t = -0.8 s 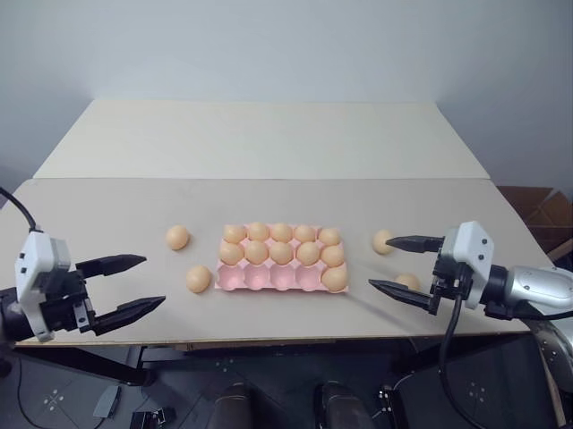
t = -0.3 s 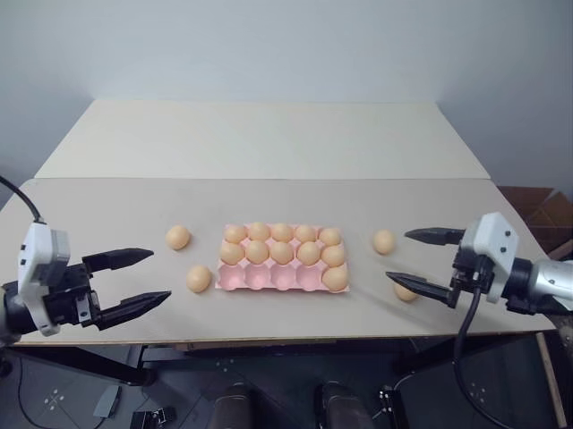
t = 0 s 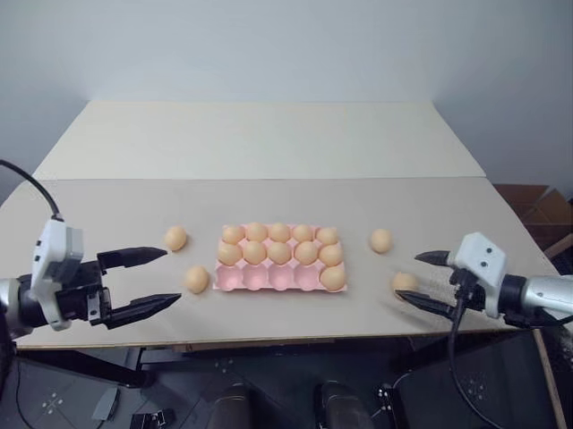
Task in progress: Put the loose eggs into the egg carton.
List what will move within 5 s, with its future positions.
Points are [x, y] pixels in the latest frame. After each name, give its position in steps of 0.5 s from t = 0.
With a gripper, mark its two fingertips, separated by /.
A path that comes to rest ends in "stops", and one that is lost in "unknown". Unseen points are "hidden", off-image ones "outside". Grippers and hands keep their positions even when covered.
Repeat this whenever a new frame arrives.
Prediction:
brown egg: [404, 286] [406, 278] [343, 276] [306, 275] stops
brown egg: [381, 240] [381, 241] [380, 241] [380, 241] [379, 241] [372, 236] [359, 224] [310, 241] [287, 267] [277, 277] [277, 277]
left gripper: [168, 252]/[182, 295] [170, 253]/[184, 296] [167, 255]/[182, 298] [160, 256]/[177, 299] [150, 256]/[167, 297] [145, 254]/[164, 293] [147, 256]/[165, 295] [144, 259]/[162, 298] [131, 257]/[150, 295] [131, 267]/[153, 300] [154, 273]/[178, 295]
right gripper: [414, 257]/[394, 291] [414, 270]/[394, 288] [350, 262]/[334, 286] [342, 246]/[324, 277] [400, 236]/[377, 269] [405, 233]/[381, 258] [374, 221]/[353, 238] [335, 226]/[316, 244] [355, 221]/[333, 249] [387, 234]/[366, 267] [402, 238]/[381, 273]

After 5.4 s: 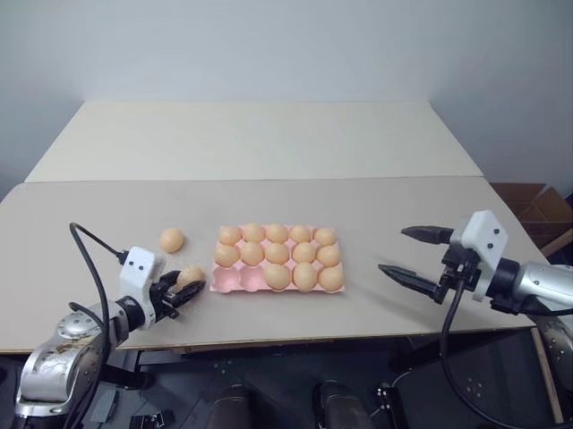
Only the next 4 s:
brown egg: [191, 279] [224, 273] [251, 271] [250, 276] [257, 273] [254, 275] stops
brown egg: [171, 240] [173, 239] [173, 239] [170, 241] [180, 237] [177, 236] [194, 252] [223, 277] [223, 278]
left gripper: [182, 272]/[205, 282] [220, 262]/[237, 279] [215, 254]/[233, 279] [138, 250]/[166, 279] [119, 247]/[155, 265] [153, 230]/[182, 239] [192, 243]/[212, 255] [220, 255]/[237, 281] [188, 234]/[209, 267]
right gripper: [400, 231]/[378, 265] [399, 225]/[374, 260] [398, 222]/[372, 257] [395, 223]/[371, 258] [396, 222]/[373, 256] [395, 216]/[371, 253] stops

